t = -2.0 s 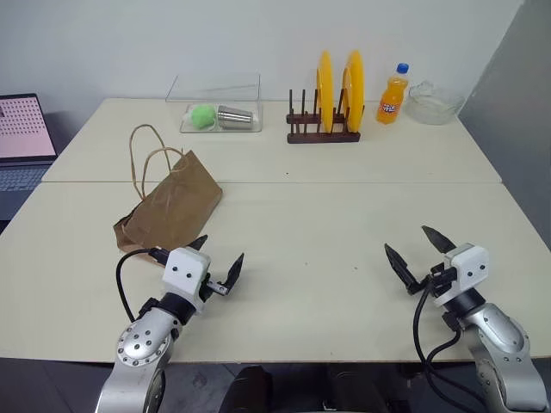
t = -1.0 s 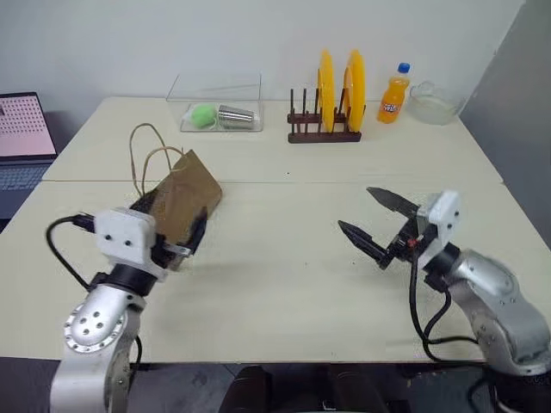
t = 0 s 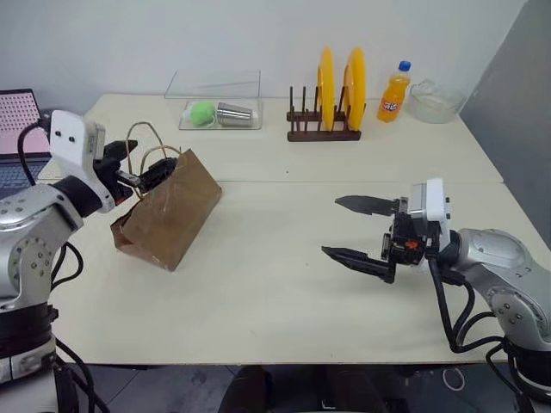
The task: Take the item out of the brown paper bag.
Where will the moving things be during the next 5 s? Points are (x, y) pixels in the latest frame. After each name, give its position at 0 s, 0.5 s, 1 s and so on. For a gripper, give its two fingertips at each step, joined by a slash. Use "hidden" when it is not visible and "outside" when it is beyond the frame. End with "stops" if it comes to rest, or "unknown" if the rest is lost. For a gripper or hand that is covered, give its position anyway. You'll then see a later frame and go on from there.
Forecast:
brown paper bag: (169, 208) (169, 208) (176, 201) (242, 174) (288, 176) (298, 179) (296, 180) (289, 180) stops
left gripper: (138, 142)/(176, 159) (162, 145)/(168, 150) (189, 118)/(189, 122) (256, 93)/(257, 97) (310, 98)/(311, 102) (333, 101)/(334, 105) (331, 106)/(331, 111) (311, 111)/(312, 116) (286, 124)/(291, 131) (254, 155)/(269, 166) (223, 186)/(246, 202)
right gripper: (335, 200)/(321, 247) (339, 198)/(325, 245) (342, 200)/(326, 248) (357, 214)/(339, 262) (368, 225)/(346, 266) (374, 236)/(350, 275) (377, 237)/(351, 275) (373, 228)/(346, 266) (366, 211)/(340, 246) (358, 187)/(337, 215) (349, 162)/(334, 184)

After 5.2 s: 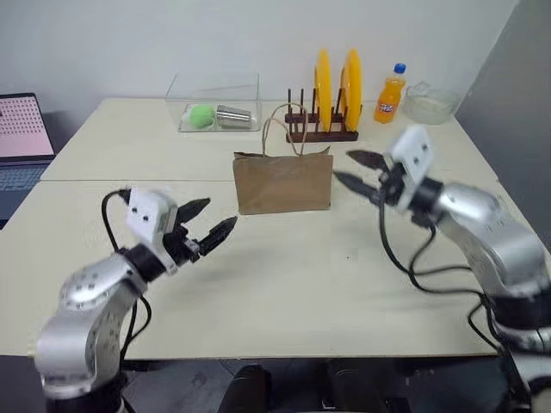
brown paper bag: (285, 181) (283, 183) (281, 194) (283, 219) (288, 231) (288, 231) (288, 231) (288, 231) (288, 229) (288, 225) (289, 222)
left gripper: (210, 199)/(237, 217) (211, 205)/(240, 224) (219, 214)/(247, 236) (228, 225)/(253, 253) (244, 230)/(258, 276) (274, 251)/(271, 294) (300, 268)/(283, 308) (302, 281)/(291, 304) (300, 279)/(298, 282) (302, 251)/(301, 256) (300, 244)/(300, 248)
right gripper: (346, 152)/(332, 172) (317, 142)/(313, 152) (298, 165)/(296, 172) (298, 197)/(296, 202) (317, 229)/(318, 240) (333, 261)/(330, 280) (346, 288)/(339, 313) (347, 290)/(341, 316) (335, 286)/(331, 314) (307, 282)/(307, 308) (292, 293)/(293, 314)

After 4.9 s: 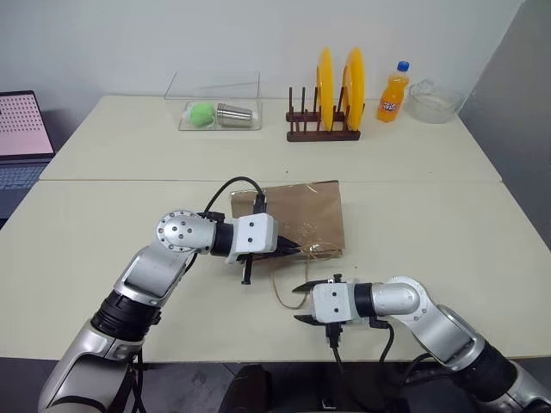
brown paper bag: (288, 223) (289, 220) (289, 214) (288, 212) (290, 211) (290, 209) (285, 210) (283, 211) (279, 210) (273, 209) (276, 206)
cola bottle with red label: hidden hidden hidden (292, 217) (292, 216) (291, 215) (288, 216) (287, 218) (278, 216) (275, 210) (314, 196)
left gripper: (301, 246)/(300, 250) (297, 236)/(297, 240) (298, 178)/(298, 182) (297, 155)/(297, 160) (300, 157)/(300, 161) (298, 155)/(298, 159) (295, 149)/(295, 152) (288, 134)/(288, 139) (288, 135)/(288, 139) (287, 138)/(287, 142) (287, 143)/(287, 147)
right gripper: (292, 291)/(294, 317) (291, 301)/(291, 305) (291, 300)/(291, 305) (301, 290)/(302, 305) (303, 252)/(304, 279) (275, 205)/(275, 228) (278, 206)/(278, 231) (285, 206)/(285, 231) (280, 203)/(282, 229) (279, 194)/(281, 226) (317, 172)/(315, 218)

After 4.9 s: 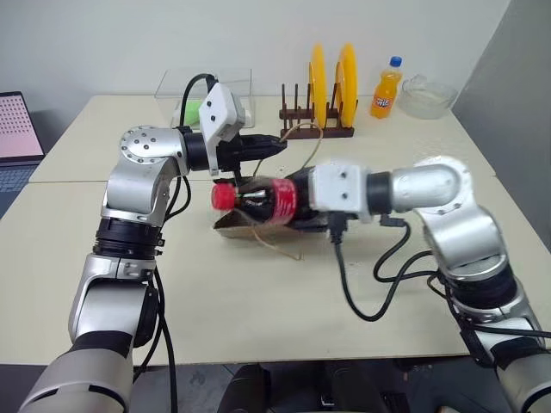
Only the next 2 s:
cola bottle with red label: (288, 200) (414, 177) (391, 207) (384, 211) (381, 217)
left gripper: (287, 142)/(287, 146) (286, 145)/(286, 150) (288, 147)/(288, 151) (283, 141)/(283, 146) (269, 129)/(277, 148)
right gripper: (290, 176)/(291, 224) (424, 158)/(411, 194) (401, 198)/(393, 221) (398, 169)/(398, 215) (365, 174)/(341, 211)

